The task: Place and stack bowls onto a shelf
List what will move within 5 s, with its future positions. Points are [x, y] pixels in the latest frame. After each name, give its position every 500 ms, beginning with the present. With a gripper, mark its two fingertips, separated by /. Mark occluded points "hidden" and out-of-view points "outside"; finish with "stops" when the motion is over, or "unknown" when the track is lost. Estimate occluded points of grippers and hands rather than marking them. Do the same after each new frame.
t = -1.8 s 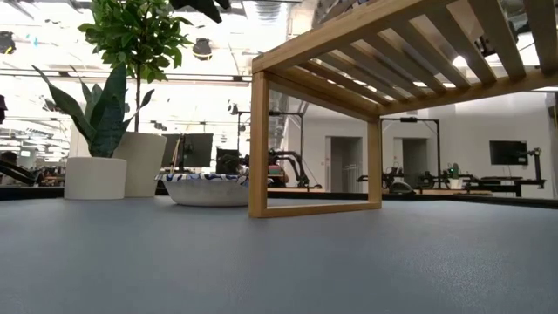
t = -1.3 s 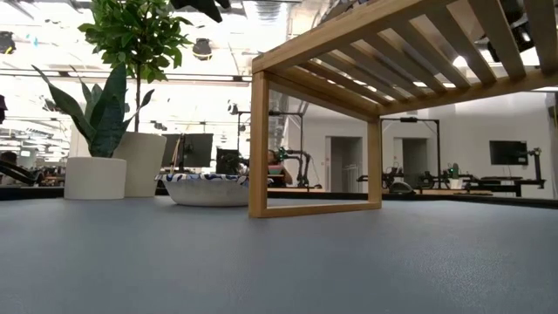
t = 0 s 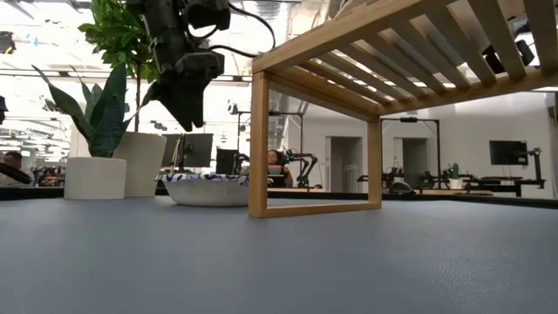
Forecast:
white bowl with blue pattern: [208, 189] [208, 189] [211, 189] [215, 189] [219, 188] [225, 177] [241, 127] [257, 78] hidden hidden hidden
robot's left gripper: [191, 131]/[201, 128] [192, 151]/[202, 150] [187, 185]/[197, 186] [185, 169]/[197, 170] [173, 192]/[186, 190] [185, 182]/[185, 182] [192, 147]/[192, 147] [227, 87]/[227, 87] outside outside outside
robot's right gripper: [431, 64]/[442, 81] [431, 66]/[441, 83] [431, 66]/[441, 83] [430, 67]/[440, 84] [430, 67]/[440, 84] [430, 67]/[439, 84] [454, 72]/[463, 88] [455, 79]/[464, 93] [425, 49]/[430, 64] outside outside

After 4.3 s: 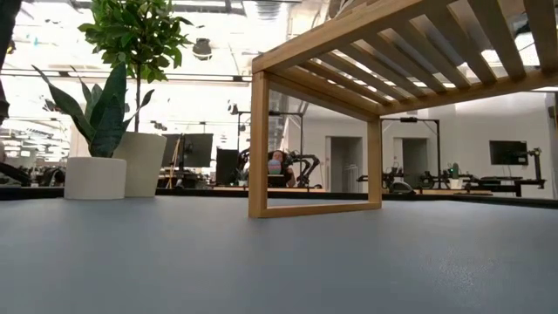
robot's right gripper: outside outside outside/[353, 10] [354, 4]/[354, 5] [377, 7]/[377, 8] [420, 11]/[420, 12] [443, 15]/[444, 16] [458, 2]/[459, 3] [455, 16]/[456, 17] [456, 16]/[459, 21] [445, 9]/[454, 28]

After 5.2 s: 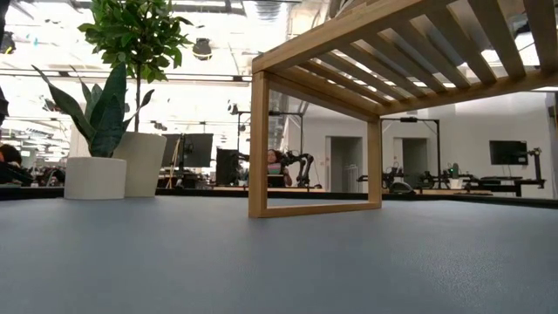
robot's left gripper: outside outside outside outside [169, 4]/outside [148, 42]/[143, 15] [144, 60]/[139, 34] [134, 98]/[134, 74] [141, 80]/[139, 61] [145, 73]/[135, 53] [155, 75]/[148, 55]
robot's right gripper: [444, 3]/[455, 24] outside outside outside outside [489, 3]/[477, 22] [453, 41]/[443, 56] [442, 52]/[432, 66] [437, 96]/[429, 107] stops

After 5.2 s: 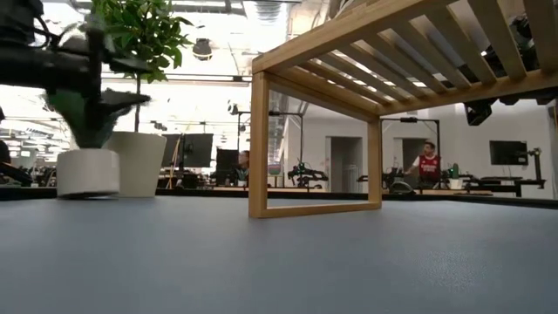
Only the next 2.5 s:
robot's left gripper: [151, 100]/[155, 77] [152, 104]/[155, 89] [153, 101]/[155, 87] [153, 105]/[155, 91] stops

